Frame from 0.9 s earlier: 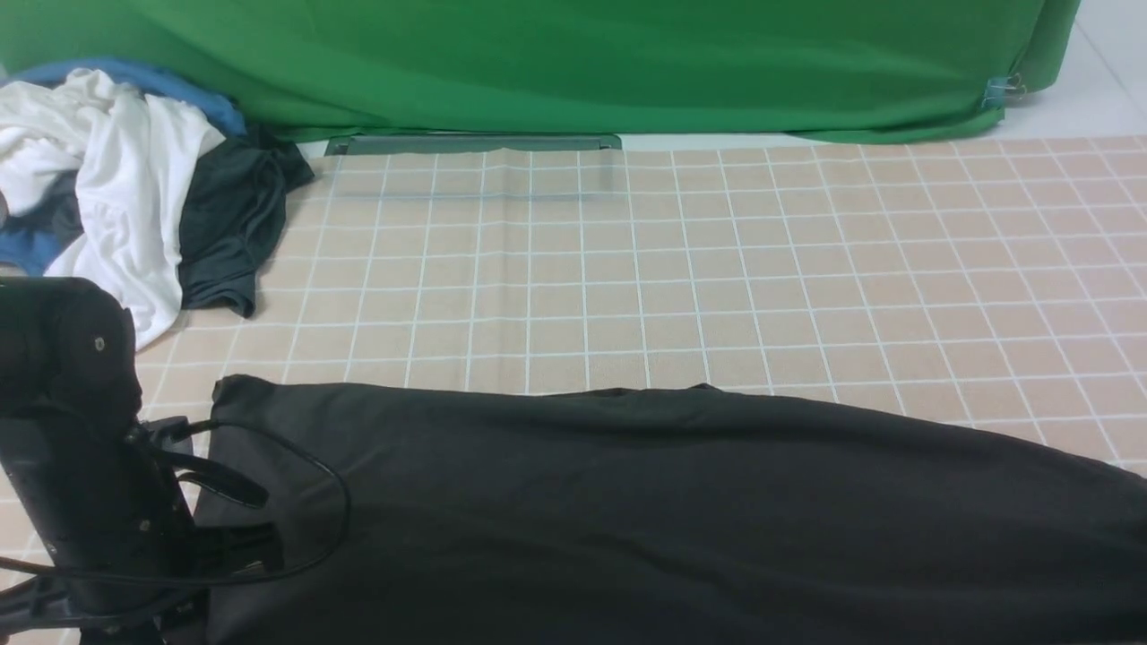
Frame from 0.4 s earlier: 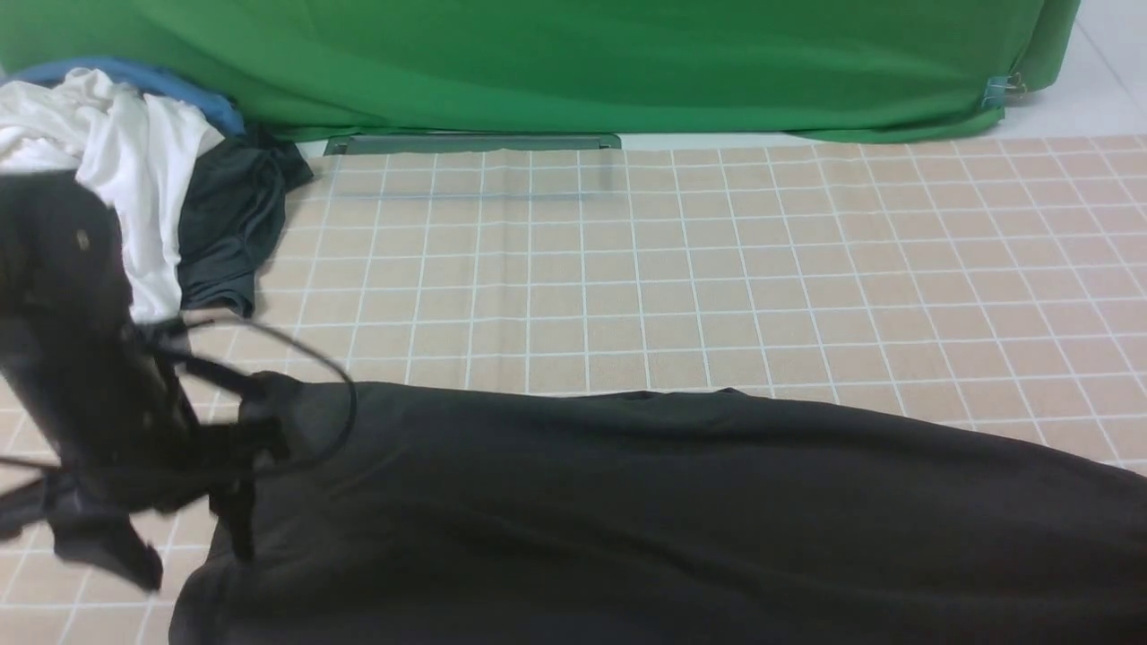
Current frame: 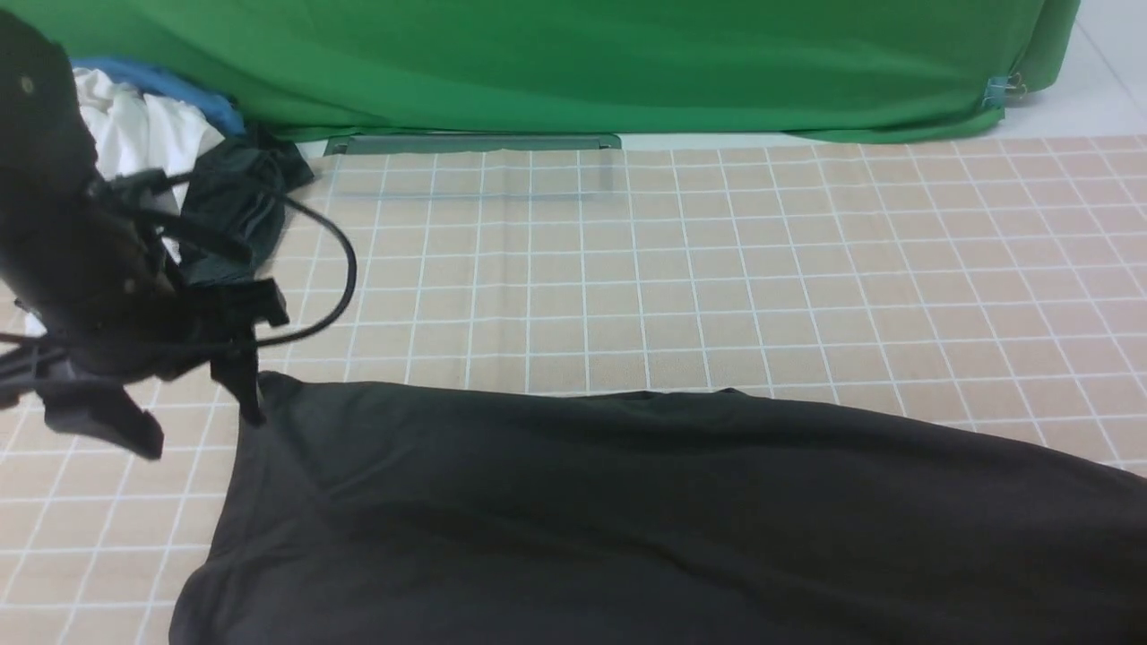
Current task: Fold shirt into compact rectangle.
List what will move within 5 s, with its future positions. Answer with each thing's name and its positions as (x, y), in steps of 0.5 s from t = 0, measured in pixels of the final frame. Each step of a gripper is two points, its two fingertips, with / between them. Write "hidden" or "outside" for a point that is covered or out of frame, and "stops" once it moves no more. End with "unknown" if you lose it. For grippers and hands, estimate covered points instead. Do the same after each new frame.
dark gray shirt: (649, 525) (658, 524) (668, 523) (680, 517) (605, 511) (541, 514) stops
robot's left gripper: (163, 445)/(249, 420) (176, 396)/(259, 371) (179, 392)/(261, 366) (172, 312)/(242, 295) (216, 214)/(219, 214) (208, 166)/(211, 166) (207, 159)/(212, 158) (203, 168)/(216, 166) (235, 167)/(250, 163) (235, 168)/(252, 163) (247, 129)/(264, 124)
robot's right gripper: outside outside outside outside (631, 331)/(648, 332) (349, 464)/(371, 462) (353, 475)/(442, 457) (887, 208)/(892, 205) outside (1141, 348)/(1145, 343) (1139, 352)/outside

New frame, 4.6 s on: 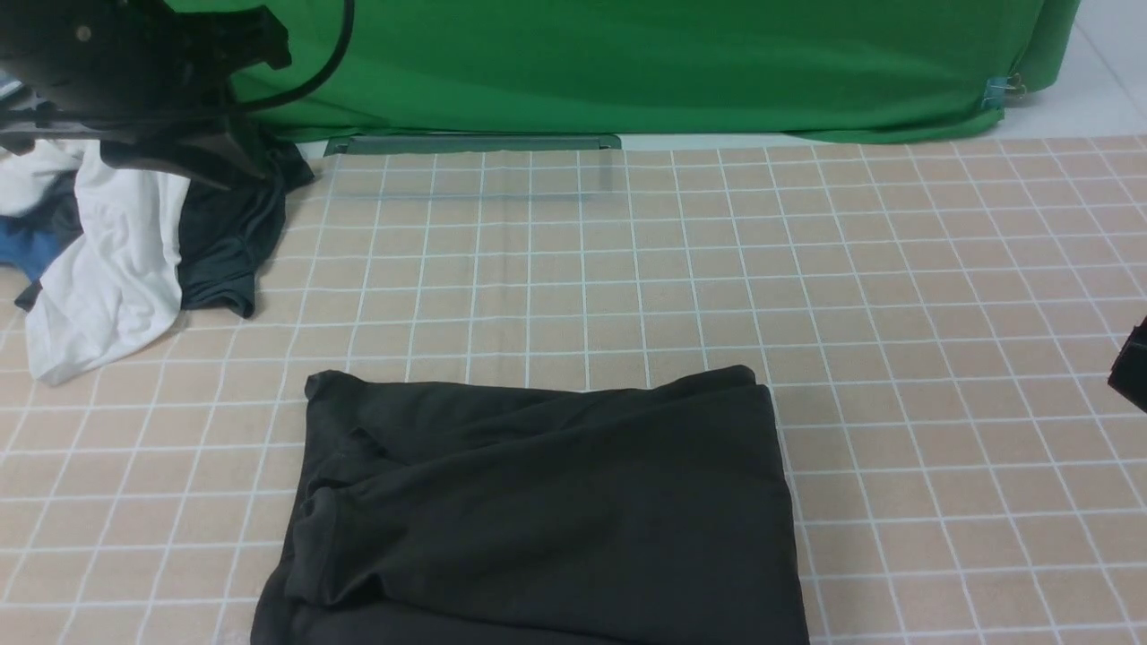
robot's left gripper: (235, 168)/(252, 163) (250, 129)/(267, 123) (257, 133)/(274, 127) (251, 167)/(269, 161) (153, 77)/(156, 77) (70, 153)/(73, 153) (71, 248)/(74, 247) outside outside outside/(0, 543) (52, 566)/(55, 565)
robot's right gripper: (1139, 350)/(1144, 344) outside outside outside outside outside stops

